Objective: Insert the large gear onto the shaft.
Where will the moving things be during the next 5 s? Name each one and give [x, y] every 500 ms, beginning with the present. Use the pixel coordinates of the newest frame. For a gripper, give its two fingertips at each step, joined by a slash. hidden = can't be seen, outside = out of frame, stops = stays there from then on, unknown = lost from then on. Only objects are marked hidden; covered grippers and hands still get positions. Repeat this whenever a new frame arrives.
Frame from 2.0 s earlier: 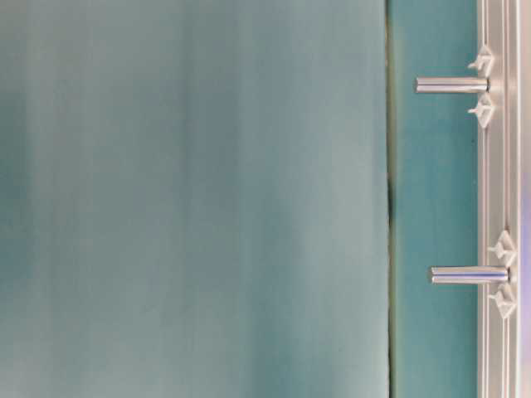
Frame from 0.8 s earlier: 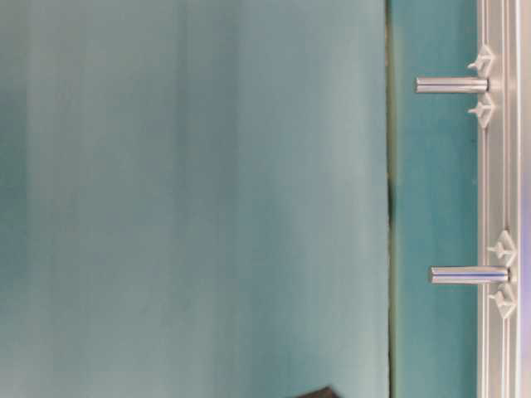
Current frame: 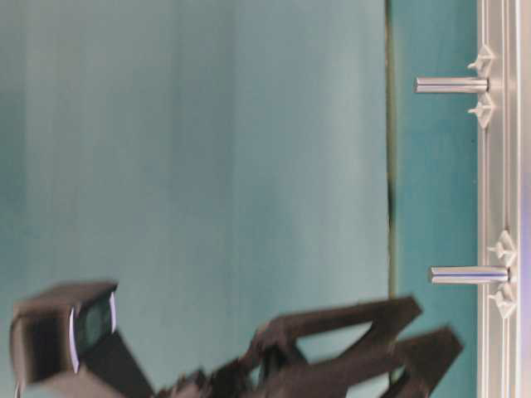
large blue gear: hidden hidden hidden hidden hidden hidden hidden hidden [407, 198] [360, 141] [386, 115]
black robot gripper: [415, 306]/[455, 338] [525, 286]/[529, 319] [528, 287]/[529, 321] [529, 288]/[529, 324] [529, 288]/[529, 324] [529, 290]/[529, 324] [505, 278]/[510, 306] [438, 242]/[454, 261] [368, 198]/[392, 209] [329, 141]/[350, 147] [357, 112]/[378, 115]

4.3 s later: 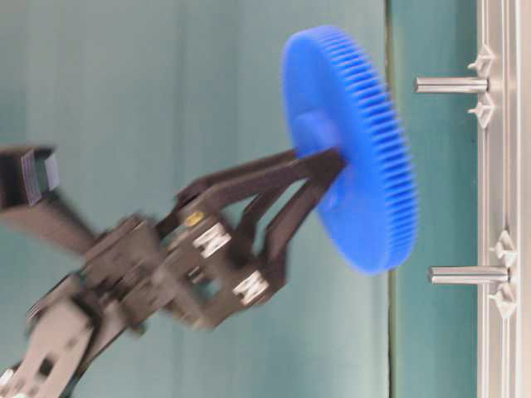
large blue gear: [350, 150] [376, 125] [402, 99] [429, 73] [425, 77] [422, 81] [420, 84] stops
black robot gripper: [319, 152]/[340, 159] [347, 122]/[368, 126] [374, 93]/[396, 94] [401, 63]/[424, 61] [399, 66]/[420, 63] [397, 69]/[415, 66] [396, 73]/[413, 69] [395, 76]/[416, 73] [395, 76]/[417, 73] [395, 75]/[417, 73] [384, 71]/[400, 68]

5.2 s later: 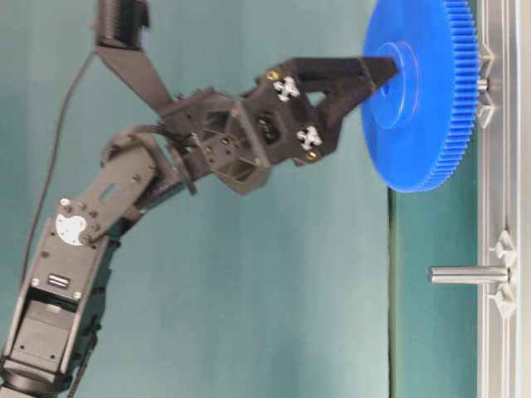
black robot gripper: [380, 70]/[394, 66] [393, 62]/[409, 58] [405, 54]/[424, 50] [399, 78]/[417, 77] [397, 72]/[417, 70] [381, 69]/[397, 67] [360, 68]/[371, 66] [346, 69]/[354, 68] [359, 78]/[366, 77] [372, 87]/[378, 87] [377, 90]/[382, 90]

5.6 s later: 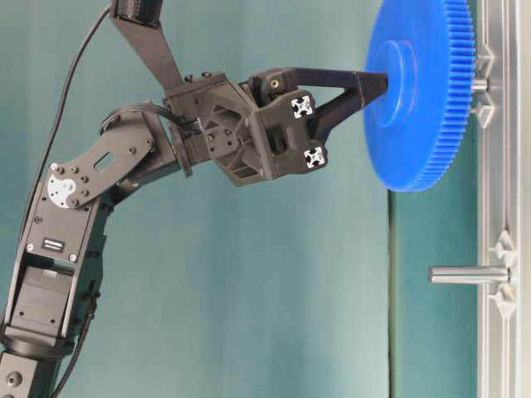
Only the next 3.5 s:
black robot gripper: [379, 83]/[386, 82] [370, 77]/[376, 76] [369, 74]/[375, 72] [378, 74]/[384, 73] [380, 68]/[386, 66] [324, 56]/[331, 55] [276, 58]/[282, 57] [332, 77]/[339, 76]

